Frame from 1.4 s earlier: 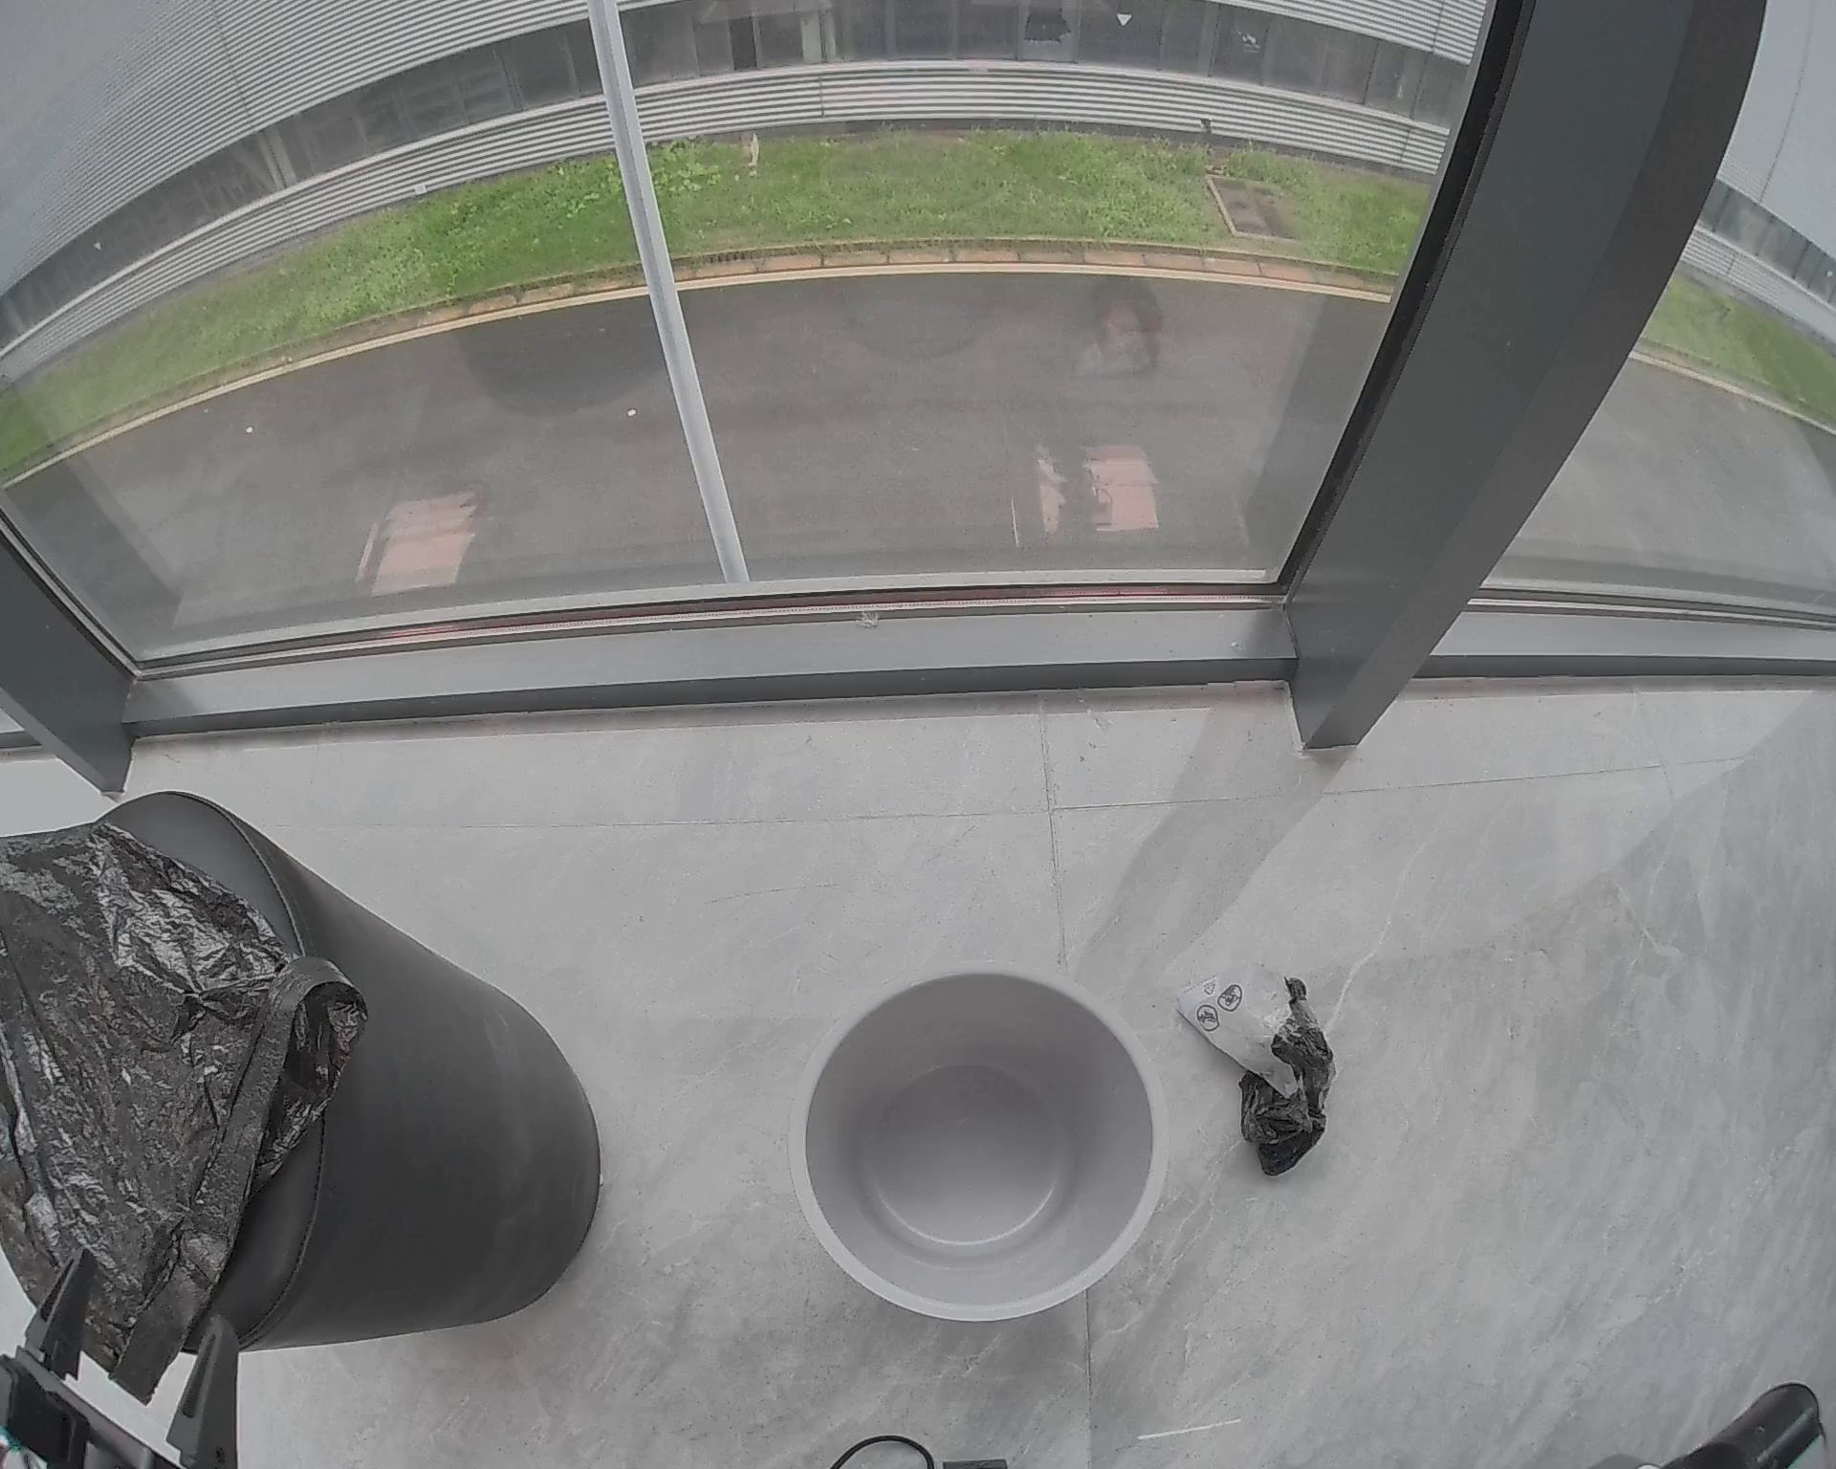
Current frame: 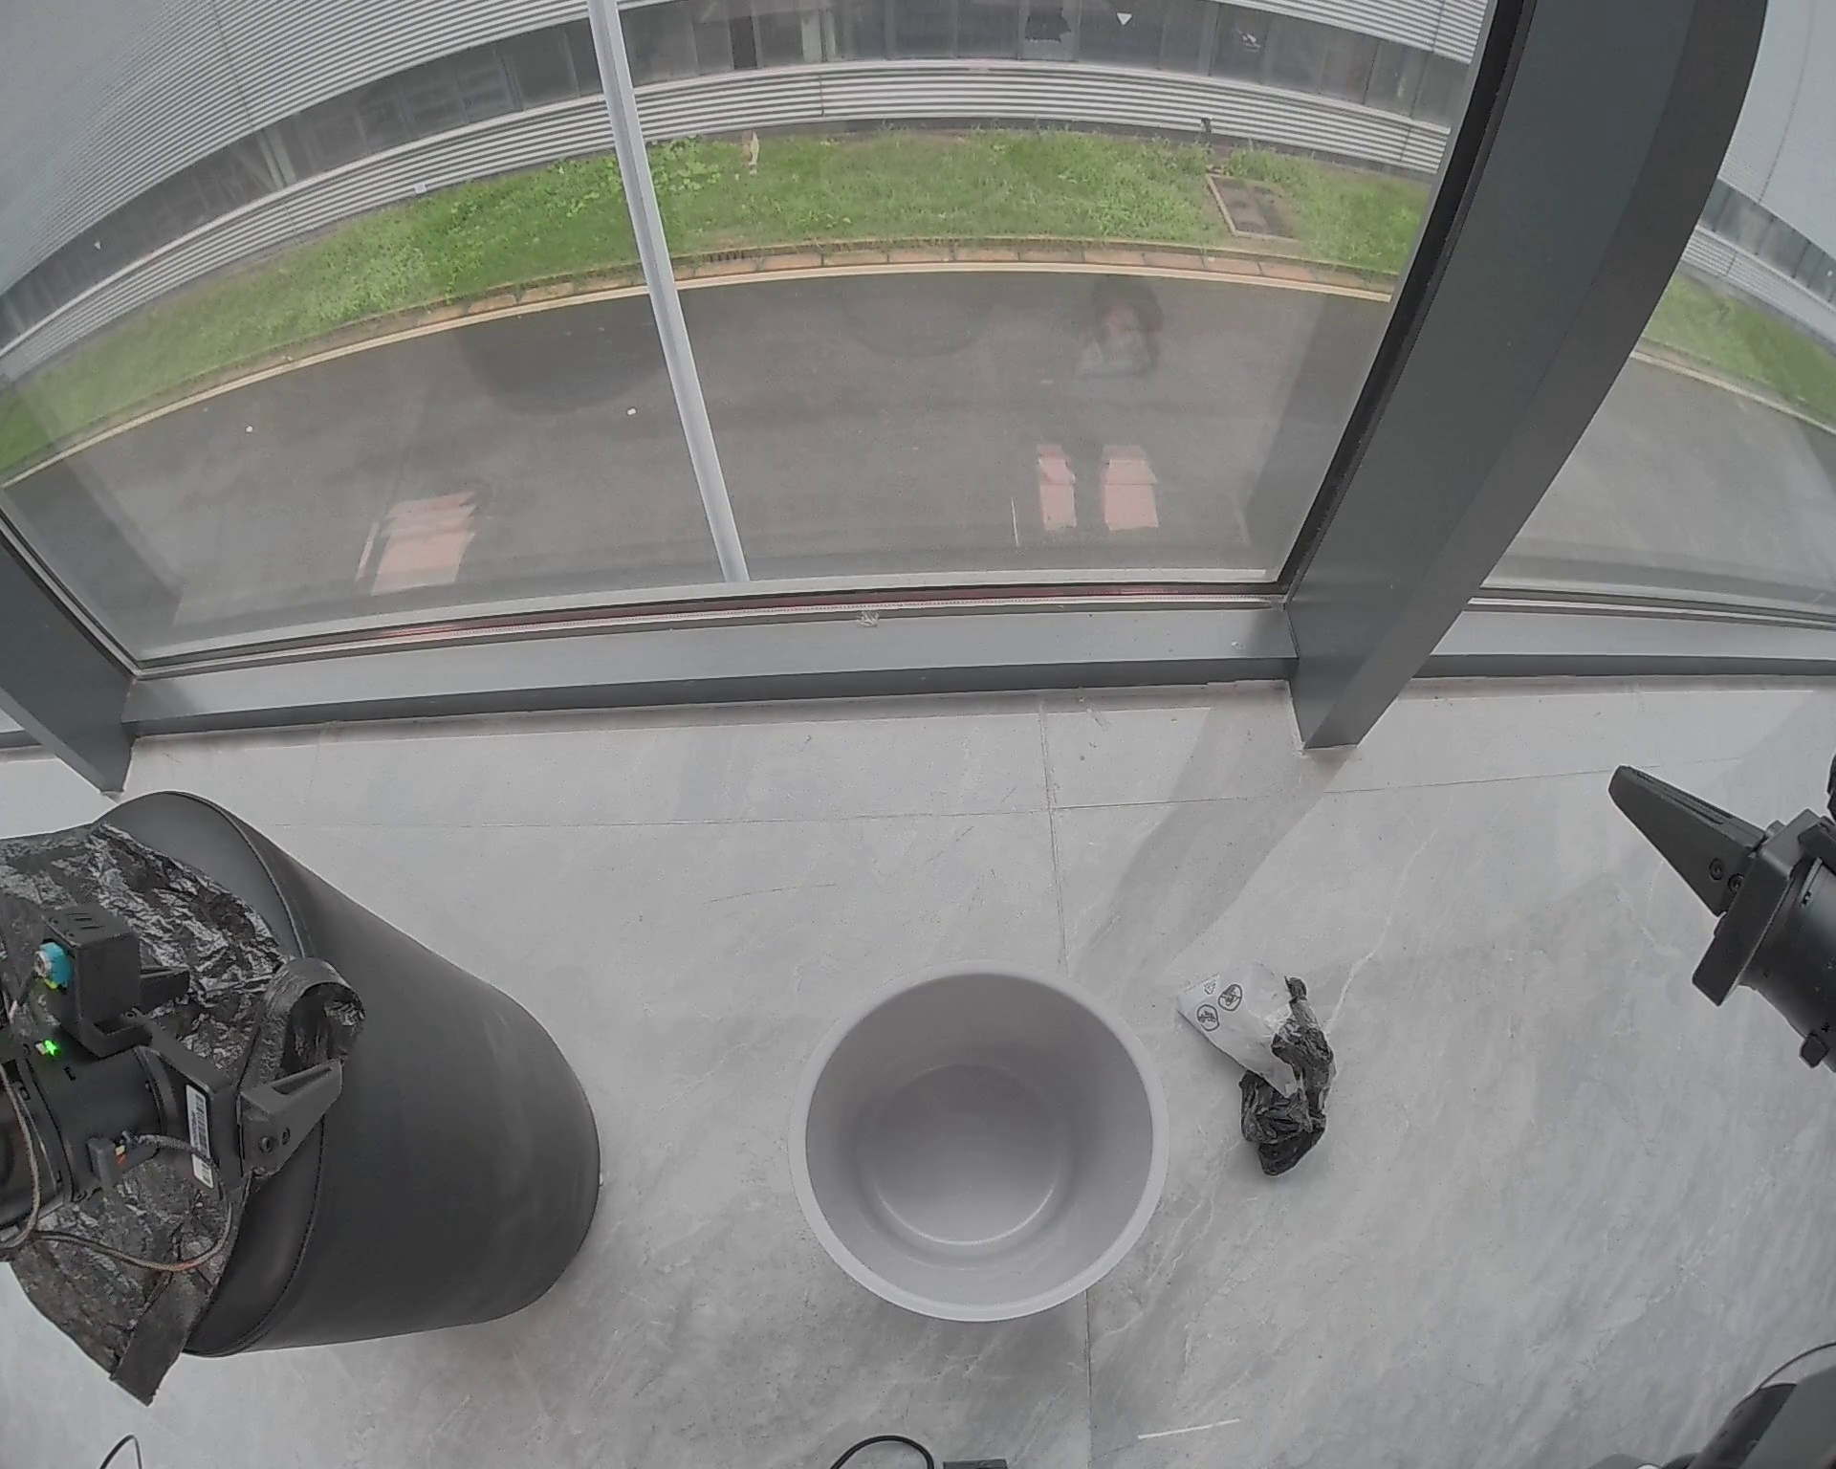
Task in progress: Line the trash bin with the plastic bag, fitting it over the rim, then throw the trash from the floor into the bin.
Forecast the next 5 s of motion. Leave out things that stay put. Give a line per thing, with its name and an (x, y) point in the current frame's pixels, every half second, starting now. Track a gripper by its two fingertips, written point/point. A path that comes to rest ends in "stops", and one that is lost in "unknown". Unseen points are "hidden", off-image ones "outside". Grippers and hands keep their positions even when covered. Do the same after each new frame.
black plastic bag: (149, 1076) (147, 1076) (145, 1076) (136, 1078) (125, 1083) (208, 1043) (302, 857) (450, 679) (573, 580) (585, 562) (545, 568)
robot's left gripper: (194, 985)/(336, 1072) (204, 952)/(344, 1024) (211, 959)/(349, 1027) (248, 968)/(255, 971) (201, 917)/(206, 917) (202, 834)/(200, 827) (214, 527)/(210, 515) (430, 325)/(429, 311) (500, 319)/(500, 305) (480, 307)/(479, 292) (453, 308)/(452, 293)
robot's right gripper: (1624, 777)/(1627, 777) (1618, 783)/(1621, 783) (1616, 787)/(1619, 786) (1615, 790)/(1618, 789) (1604, 809)/(1607, 808) (1558, 868)/(1562, 866) (1348, 857)/(1450, 822) (1041, 863)/(1213, 796) (804, 995)/(984, 895) (722, 959)/(900, 884) (678, 951)/(859, 893)

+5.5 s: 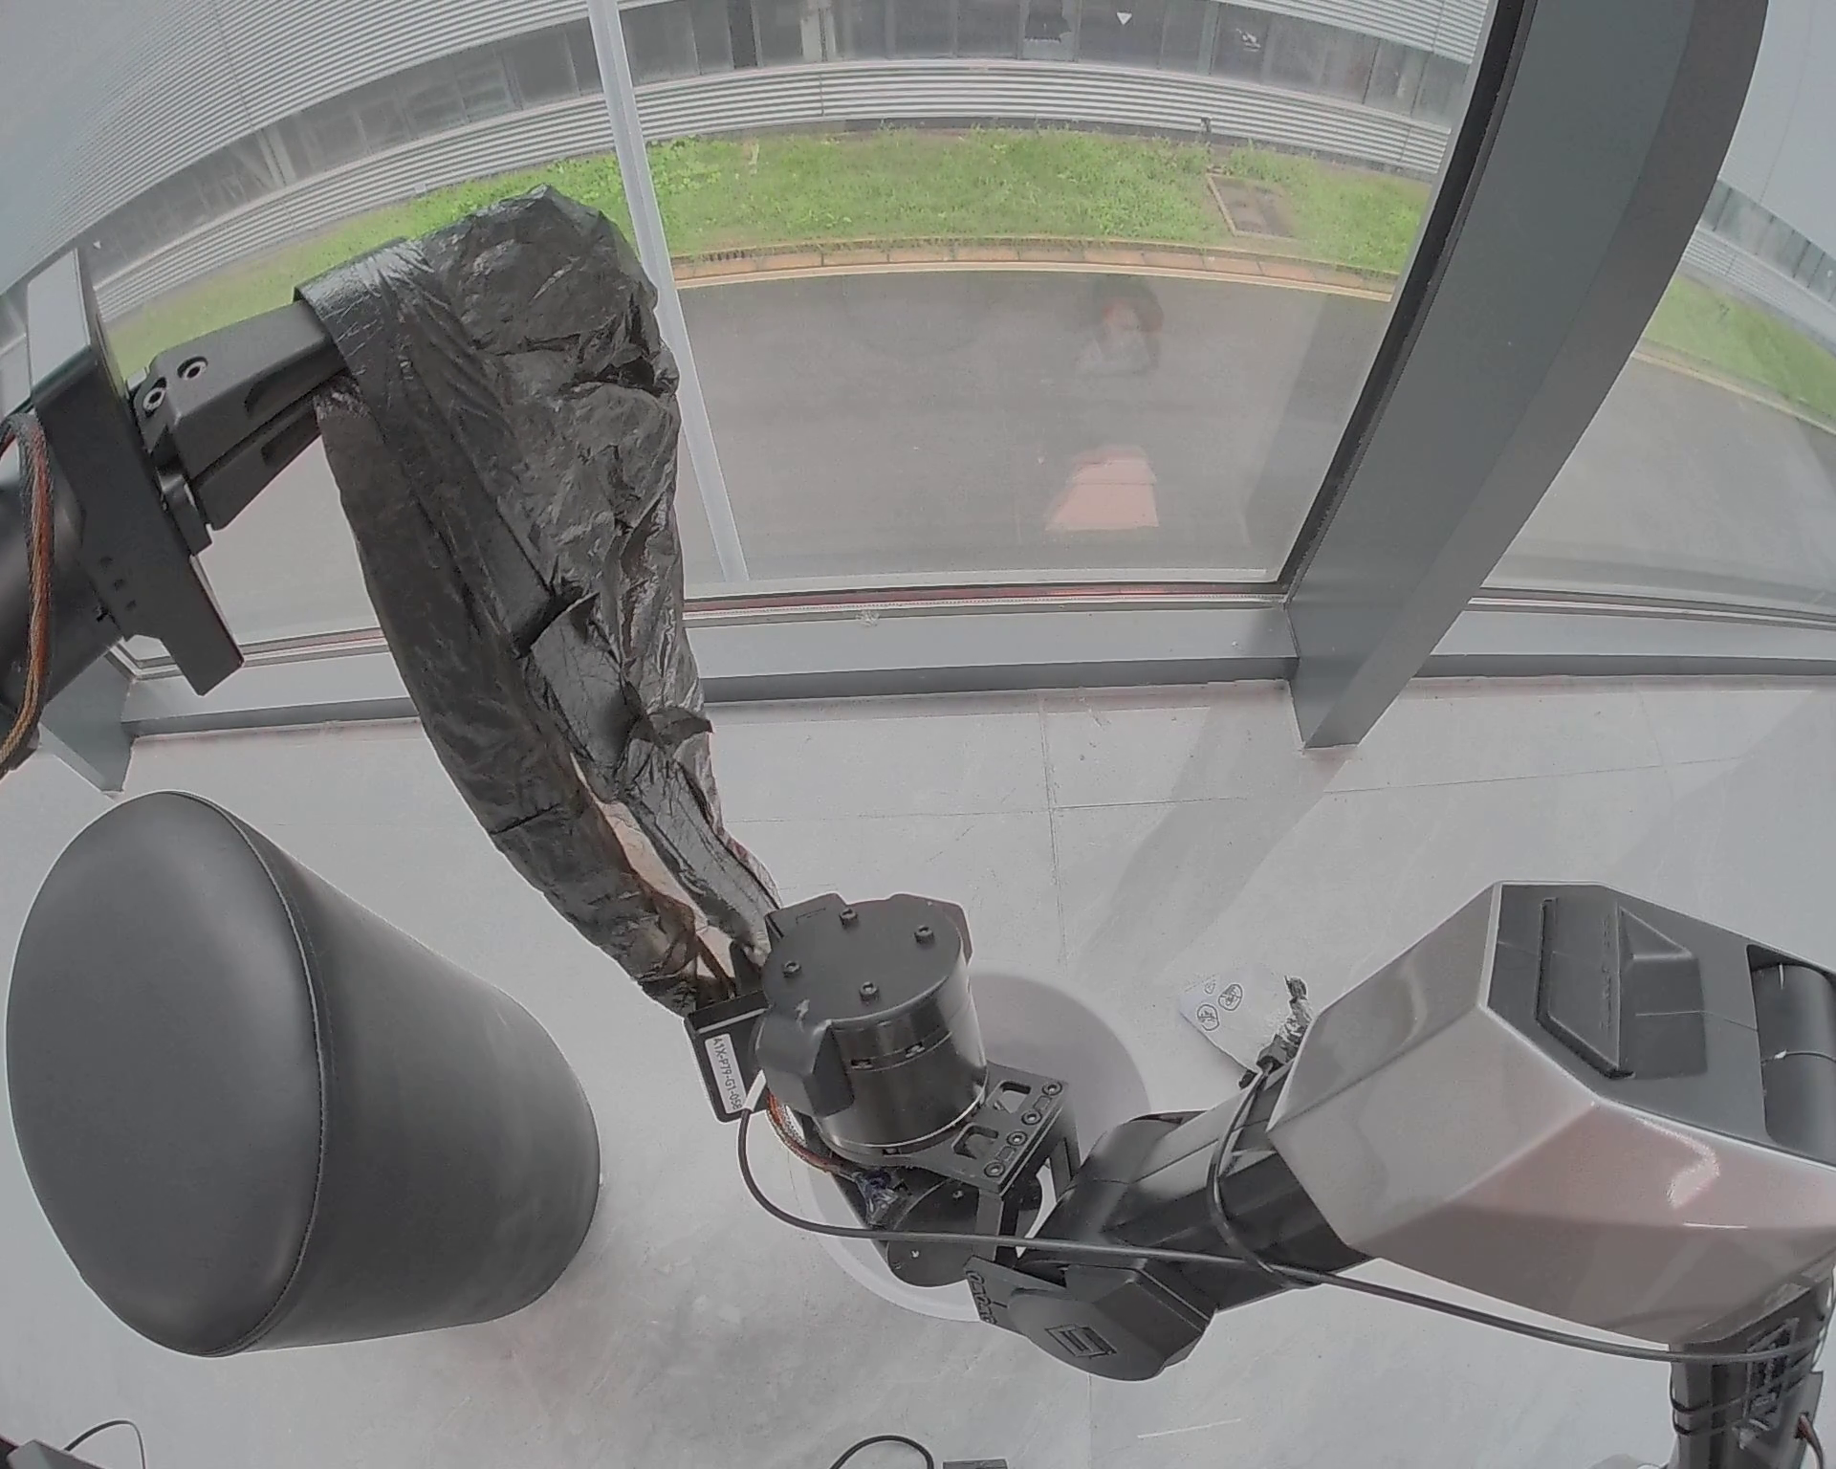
black plastic bag: (534, 574) (596, 703) (658, 832) (717, 970) (799, 1086) (879, 1135) (904, 1145) (932, 1153) (941, 1156) (927, 1145) (927, 1128)
robot's left gripper: (443, 309)/(442, 294) (457, 393)/(456, 379) (470, 509)/(469, 496) (512, 648)/(511, 638) (579, 800)/(578, 791) (702, 890)/(703, 883) (765, 915)/(767, 909) (812, 922)/(815, 916) (839, 937)/(842, 932) (832, 954)/(835, 949) (842, 955)/(844, 951)
robot's right gripper: (742, 944)/(779, 933) (764, 1043)/(771, 1038) (845, 1118)/(851, 1113) (925, 1337)/(929, 1330) (1041, 1464)/(1043, 1457) outside outside (1066, 1434)/(1068, 1429) (1046, 1363)/(1048, 1359) (1016, 1282)/(1019, 1278) (1001, 1227)/(1004, 1224)

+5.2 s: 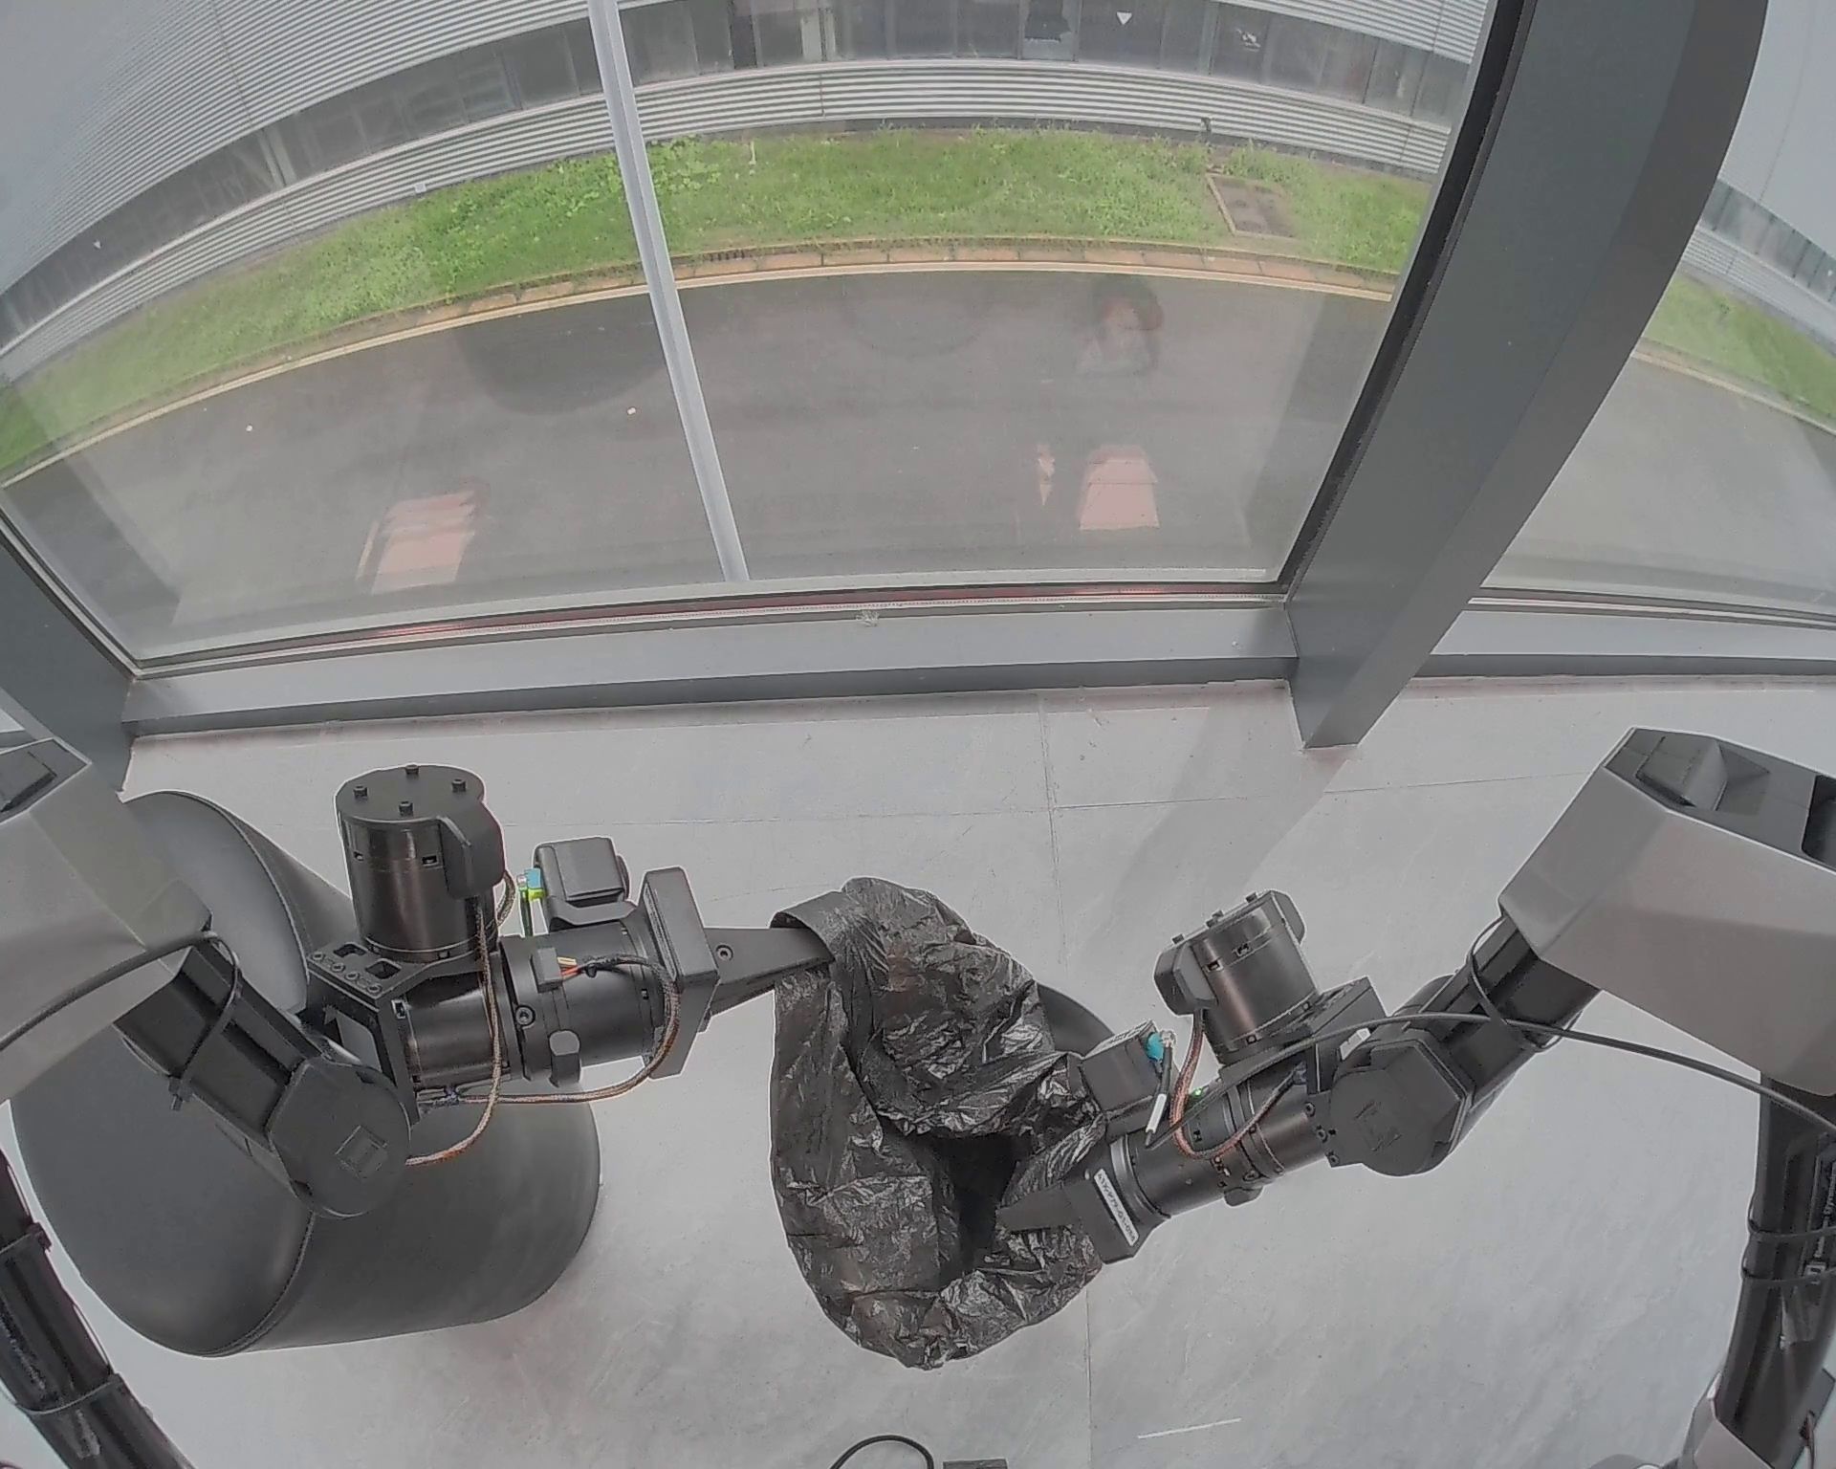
black plastic bag: (927, 1122) (941, 1113) (946, 1142) (960, 1155) stops
robot's left gripper: (839, 955)/(842, 950) (840, 964)/(842, 959) (834, 1025)/(837, 1020) (841, 1075)/(844, 1072) (816, 1070)/(820, 1066) (788, 1070)/(793, 1067) (775, 1080)/(779, 1078) stops
robot's right gripper: (1006, 1217)/(1009, 1213) (1007, 1175)/(1011, 1173) (1042, 1228)/(1046, 1224) (1091, 1230)/(1095, 1226) (1152, 1242)/(1156, 1238) (1160, 1205)/(1164, 1201) (1169, 1216)/(1173, 1212) (1131, 1267)/(1231, 1178) (1122, 1178)/(1234, 1077) (1007, 1179)/(1096, 1050) (972, 1181)/(1057, 1055)

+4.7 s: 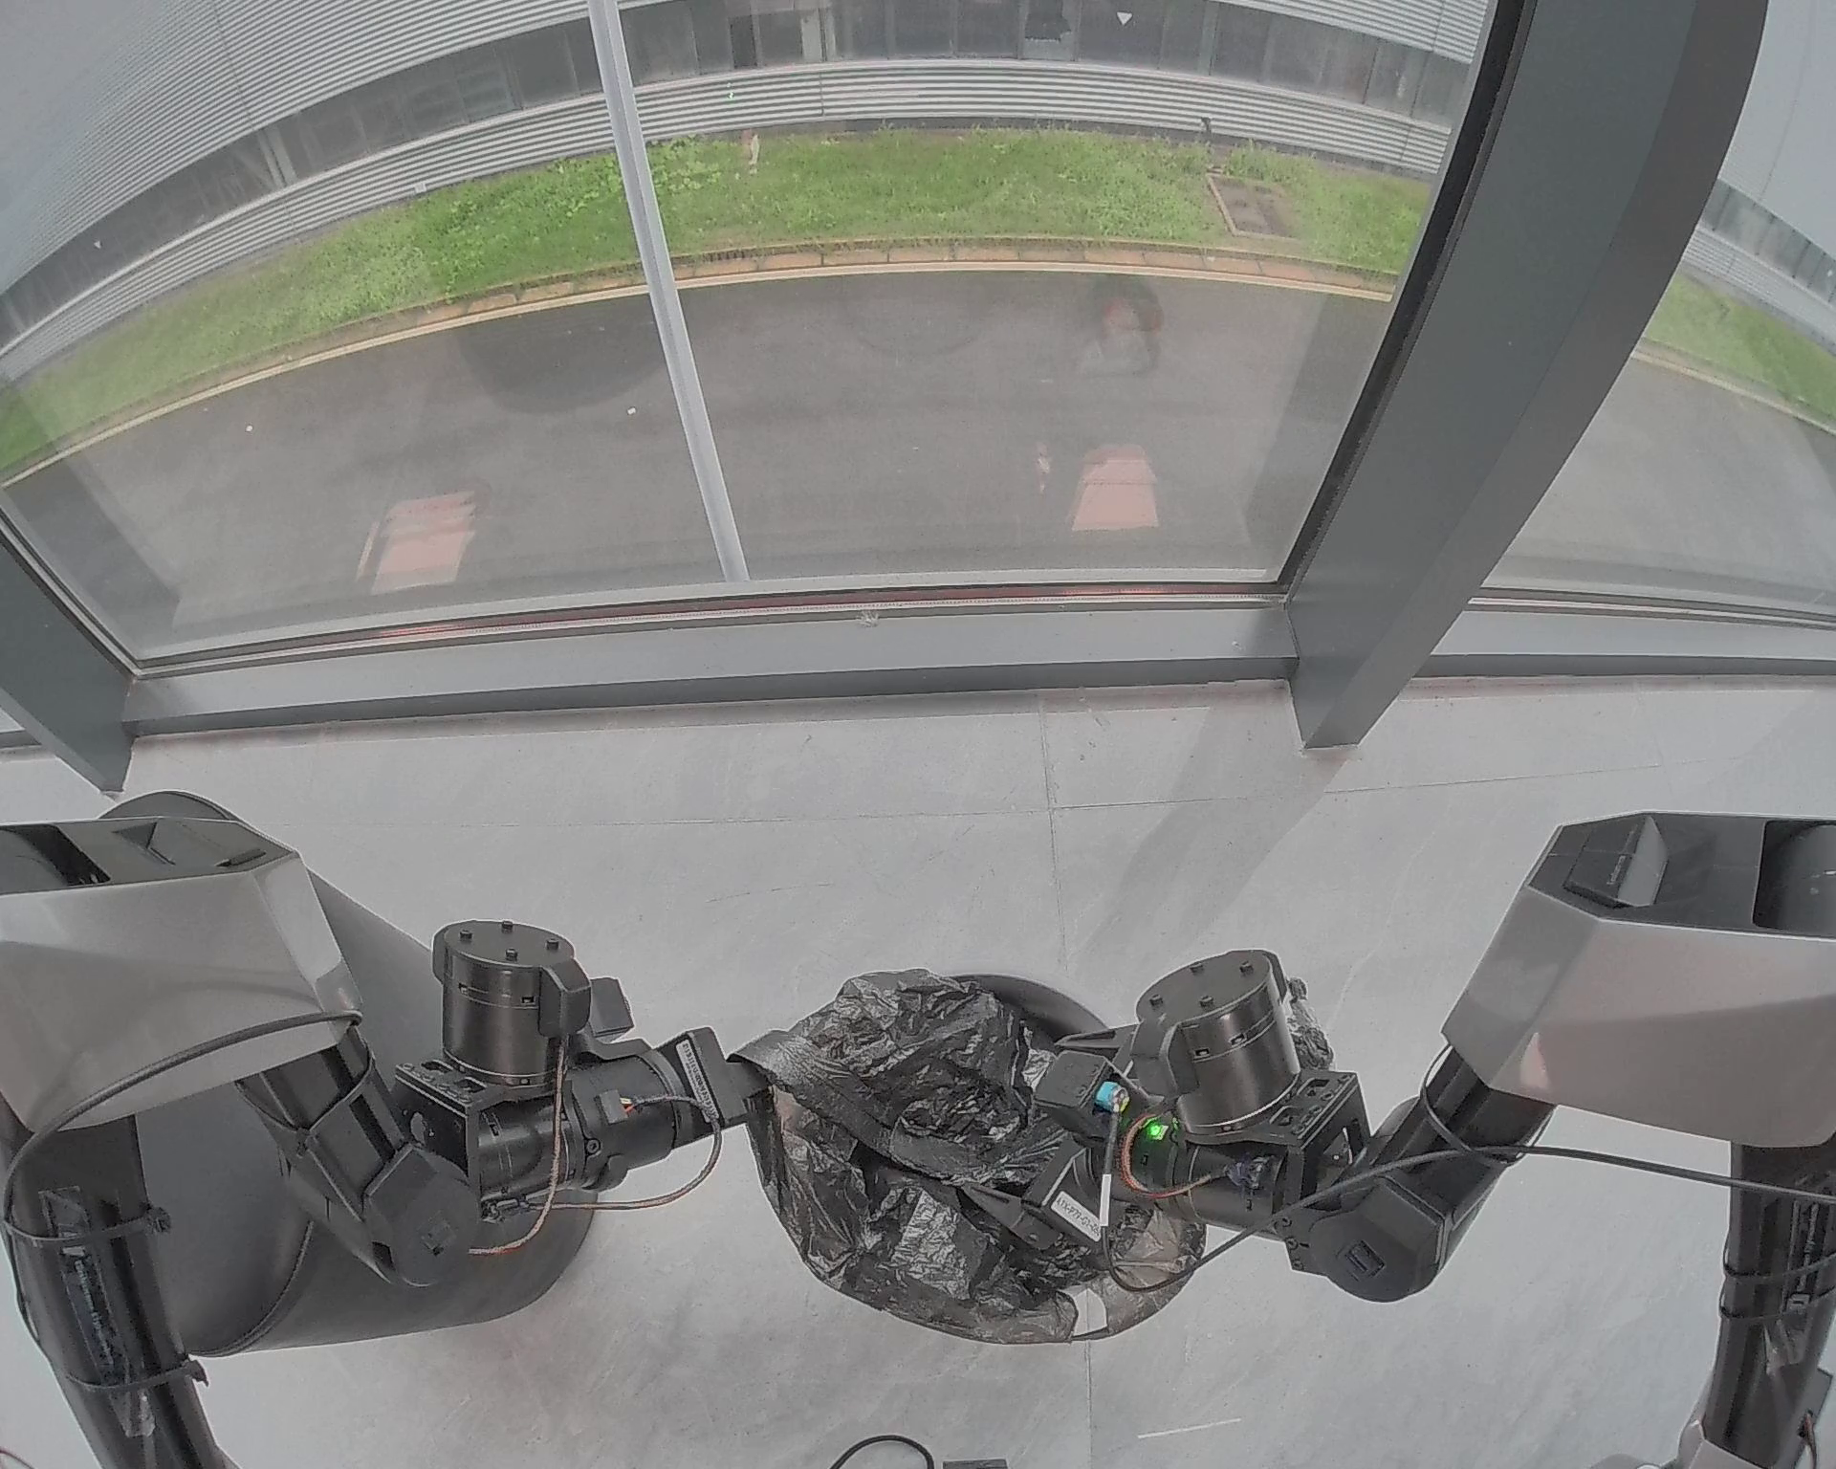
black plastic bag: (967, 1159) (964, 1156) (961, 1153) (967, 1145) (973, 1139) (973, 1120) stops
robot's right gripper: (978, 1181)/(1065, 1052) (976, 1189)/(1060, 1065) (986, 1132)/(1085, 1019) (993, 1060)/(1107, 952) (1014, 990)/(1139, 892) (1032, 935)/(1163, 846) (1051, 900)/(1181, 826) (1045, 909)/(1172, 839) stops

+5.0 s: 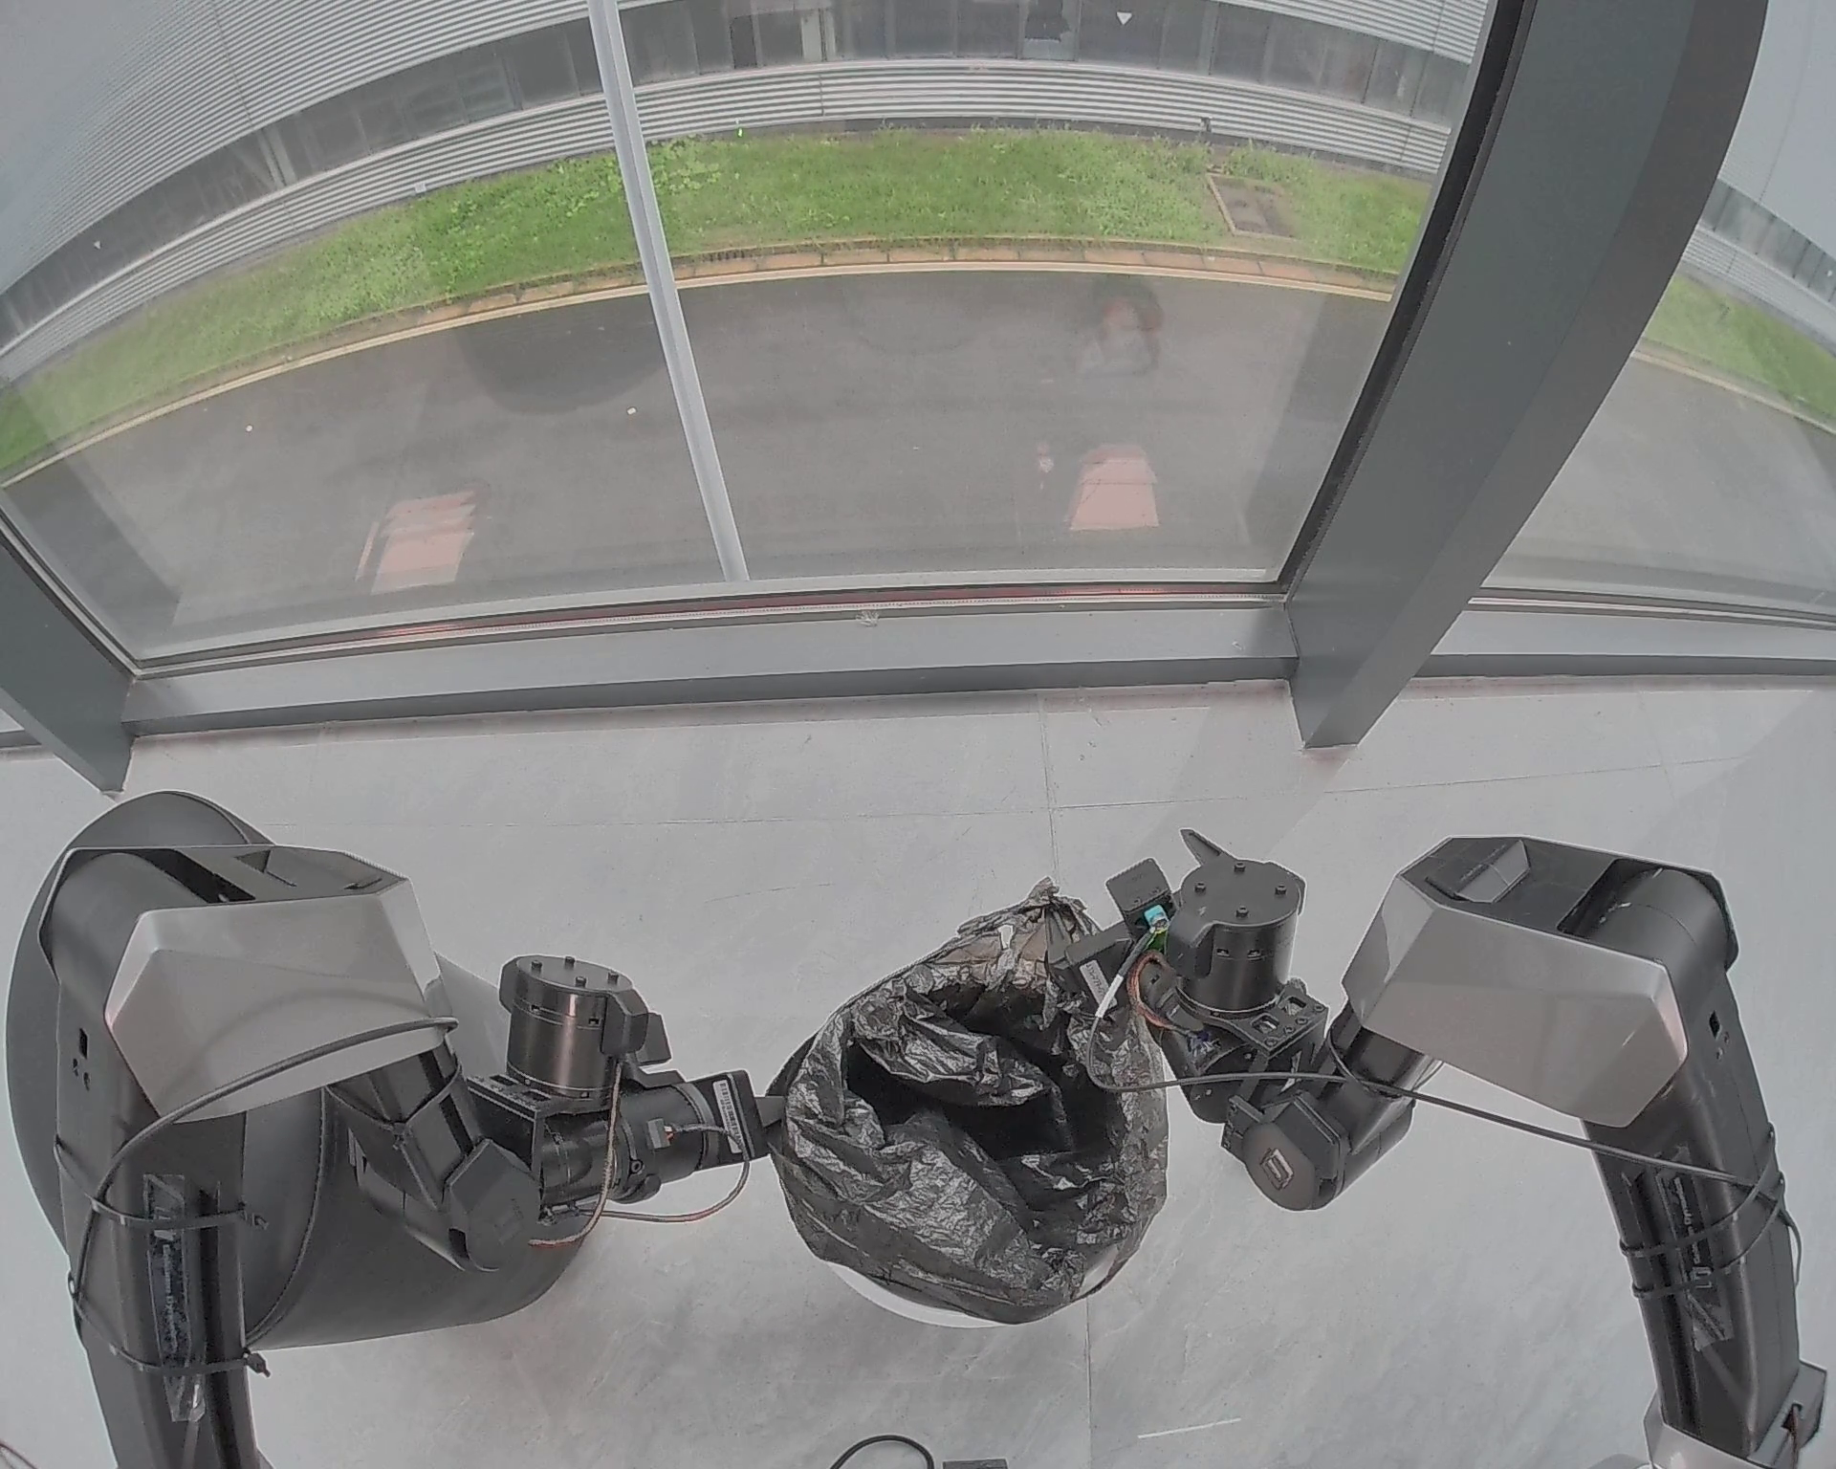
black plastic bag: (975, 1113) (998, 1139) (998, 1145) stops
robot's left gripper: (771, 1114)/(784, 1110) (726, 1134)/(840, 1113) (716, 1139)/(836, 1123) (726, 1151)/(847, 1141) (721, 1151)/(840, 1141) (725, 1162)/(842, 1153) (726, 1165)/(842, 1155) (728, 1169)/(845, 1159) (729, 1171)/(845, 1161) (731, 1169)/(845, 1160) (722, 1160)/(834, 1151)
robot's right gripper: (1059, 907)/(1183, 841) (1059, 940)/(1183, 867) (1050, 955)/(1180, 871) (921, 1180)/(1064, 1085) (870, 1372)/(1000, 1263) (857, 1346)/(982, 1249) (855, 1407)/(971, 1305) (854, 1449)/(962, 1344) outside/(950, 1381) (812, 1458)/(927, 1357) (851, 1252)/(987, 1162)

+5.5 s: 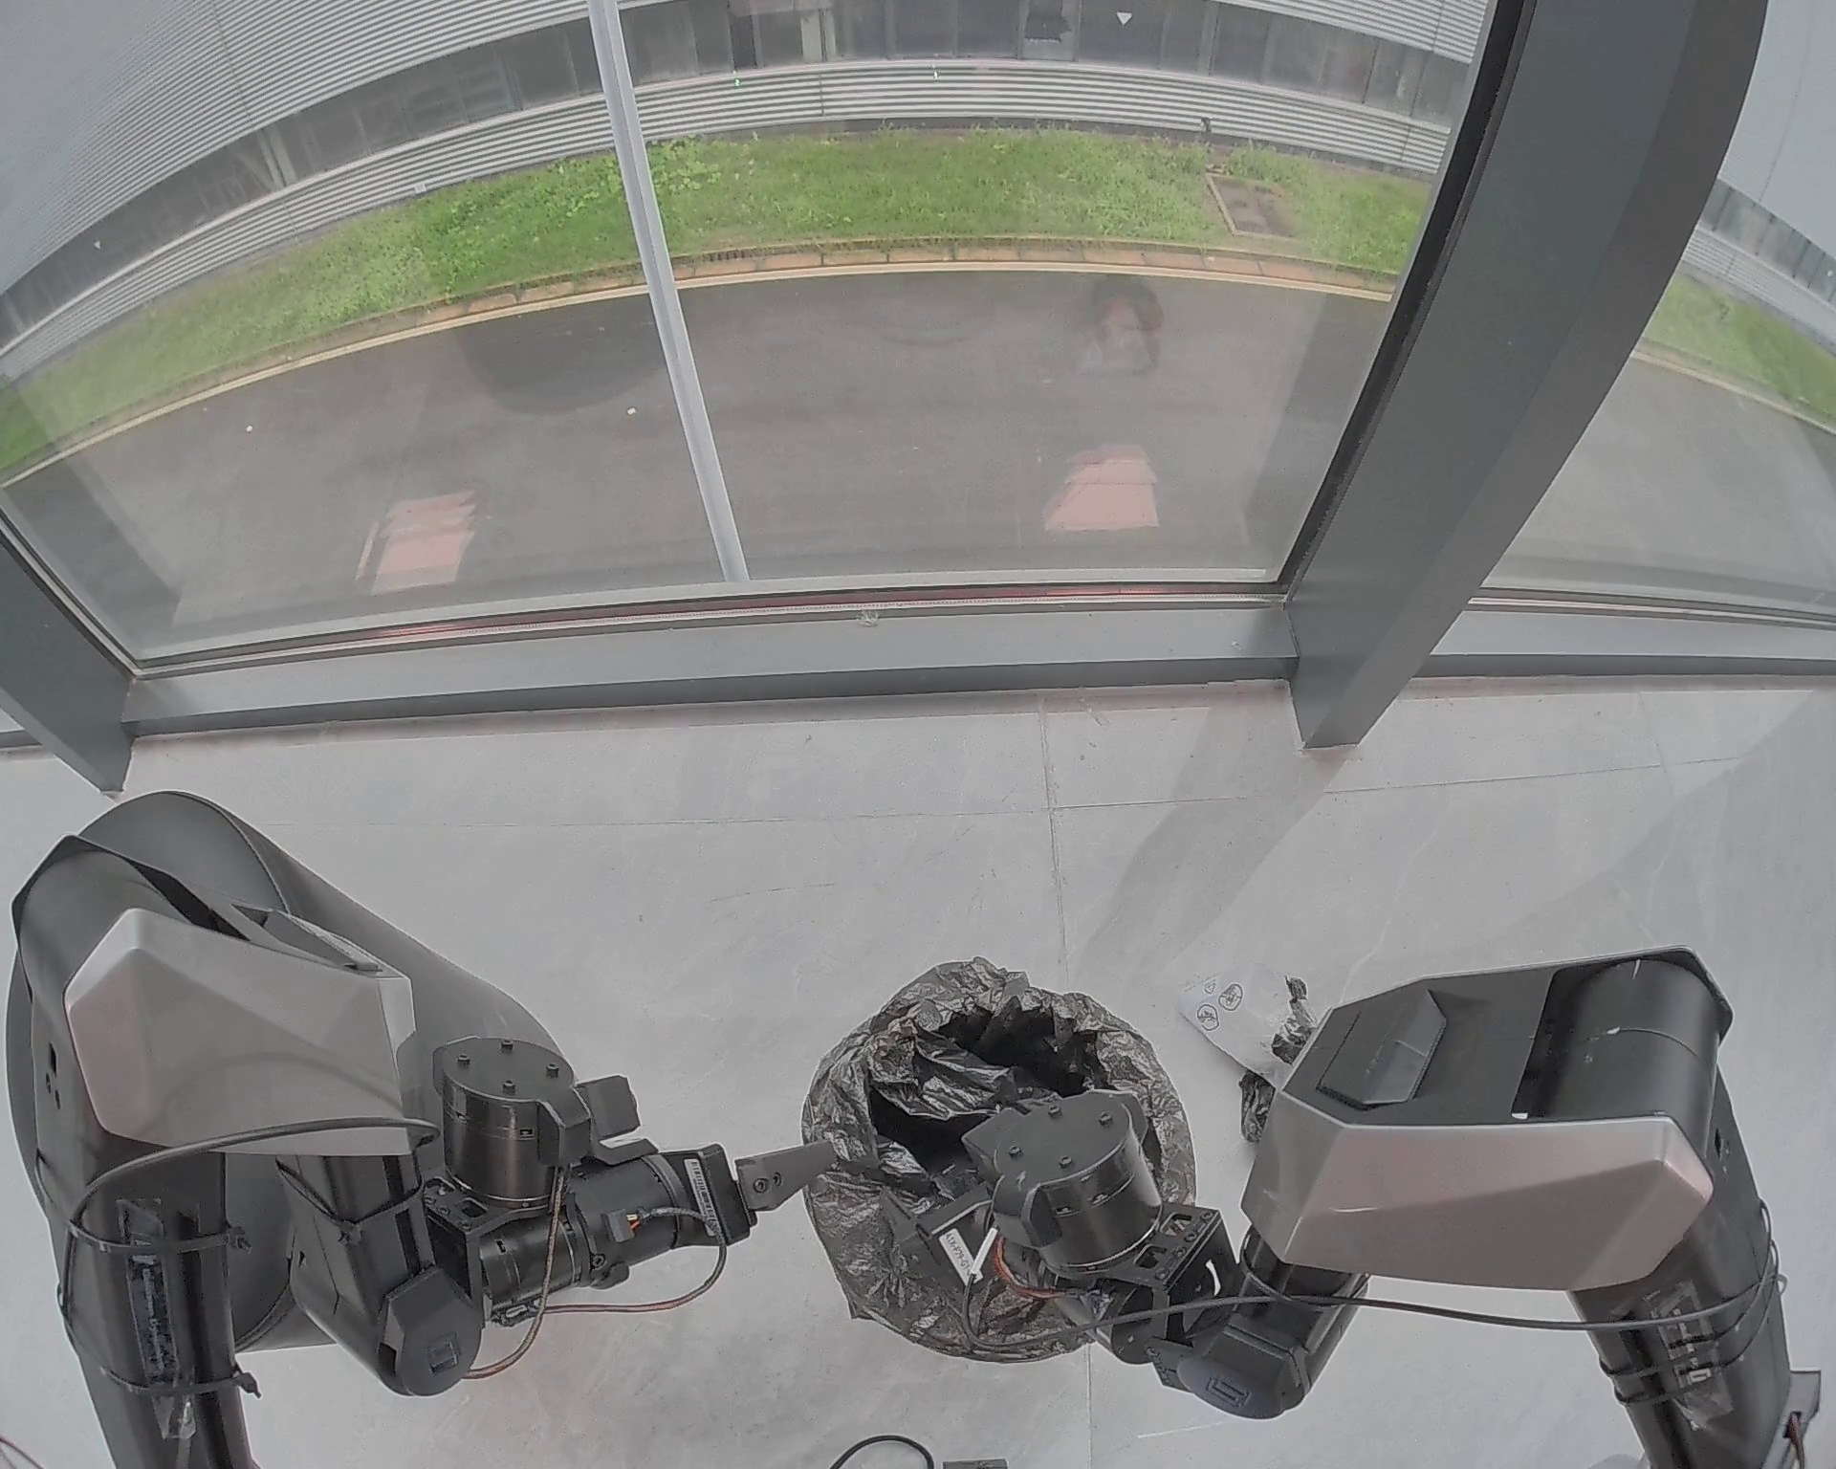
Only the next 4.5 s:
robot's left gripper: (716, 1167)/(828, 1157) (721, 1166)/(831, 1157) (721, 1170)/(832, 1163) (697, 1135)/(811, 1130) (680, 1130)/(794, 1125) (686, 1132)/(800, 1127) (691, 1133)/(804, 1128) (615, 1039)/(750, 1066) (357, 900)/(517, 941) (101, 1039)/(233, 1096)
robot's right gripper: (890, 1191)/(1019, 1110) (897, 1194)/(1021, 1116) (886, 1209)/(1007, 1136) (881, 1201)/(1007, 1124) (952, 1224)/(1082, 1136) (936, 1205)/(1054, 1116) (940, 1180)/(1054, 1097) (944, 1187)/(1064, 1095) (977, 1143)/(1124, 1033) (1120, 1072)/(1290, 962)

